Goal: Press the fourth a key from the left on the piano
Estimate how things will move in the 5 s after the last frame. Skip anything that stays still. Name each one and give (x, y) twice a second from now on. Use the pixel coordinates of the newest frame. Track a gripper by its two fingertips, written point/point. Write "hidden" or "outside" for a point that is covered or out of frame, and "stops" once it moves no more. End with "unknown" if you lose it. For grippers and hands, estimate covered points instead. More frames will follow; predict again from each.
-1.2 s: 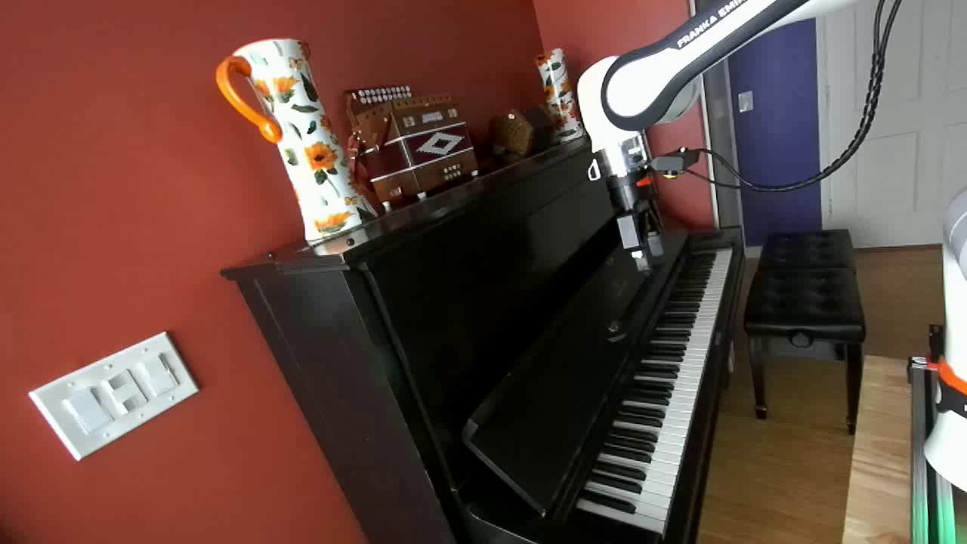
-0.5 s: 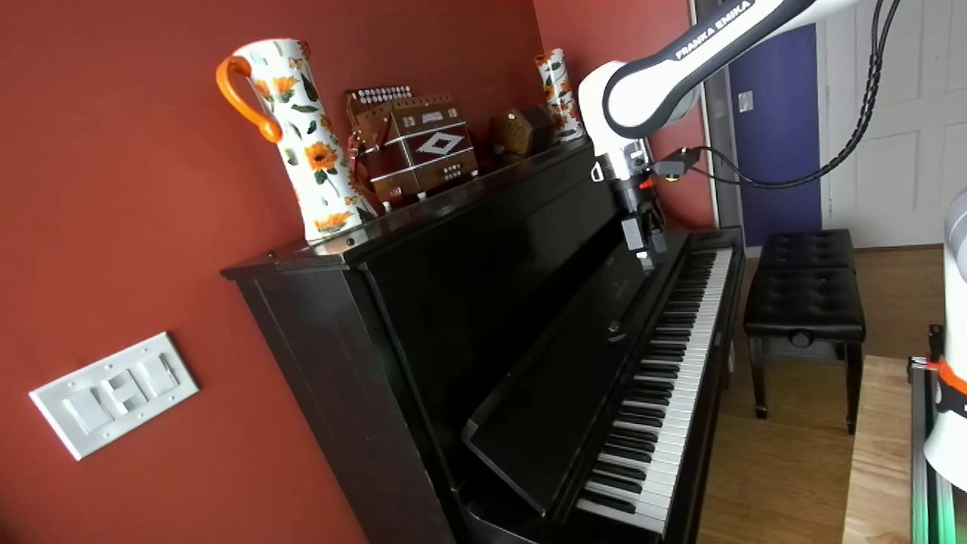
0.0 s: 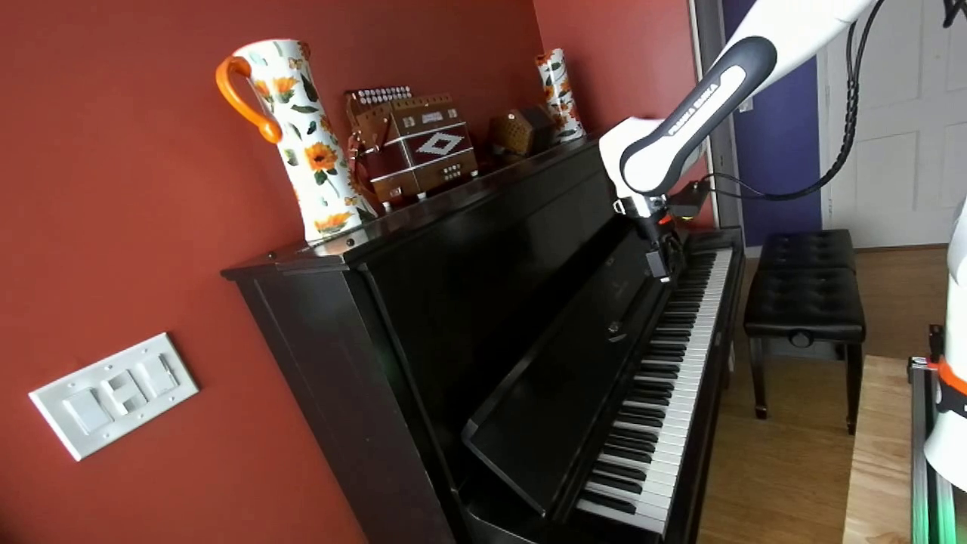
gripper: (682, 268)/(674, 288) (704, 296)/(699, 315) (707, 300)/(701, 319) (705, 316)/(700, 334) (701, 334)/(699, 341) (702, 343)/(702, 343) stops

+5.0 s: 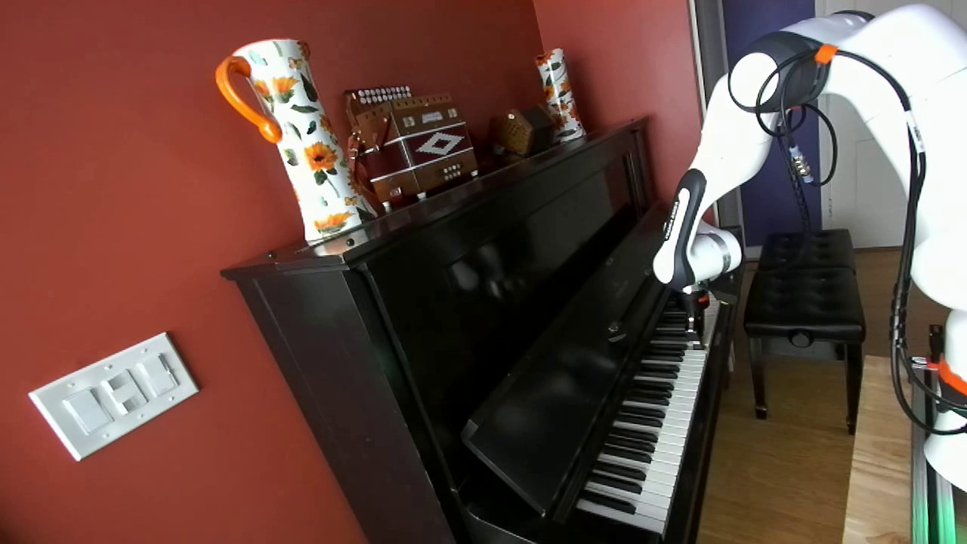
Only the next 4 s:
gripper: (701, 349)/(701, 349) (701, 349)/(701, 349) (701, 349)/(701, 349) (701, 349)/(701, 349) (698, 348)/(698, 348) (694, 345)/(694, 345) (682, 328)/(681, 332) (682, 310)/(679, 325) (682, 297)/(678, 316)

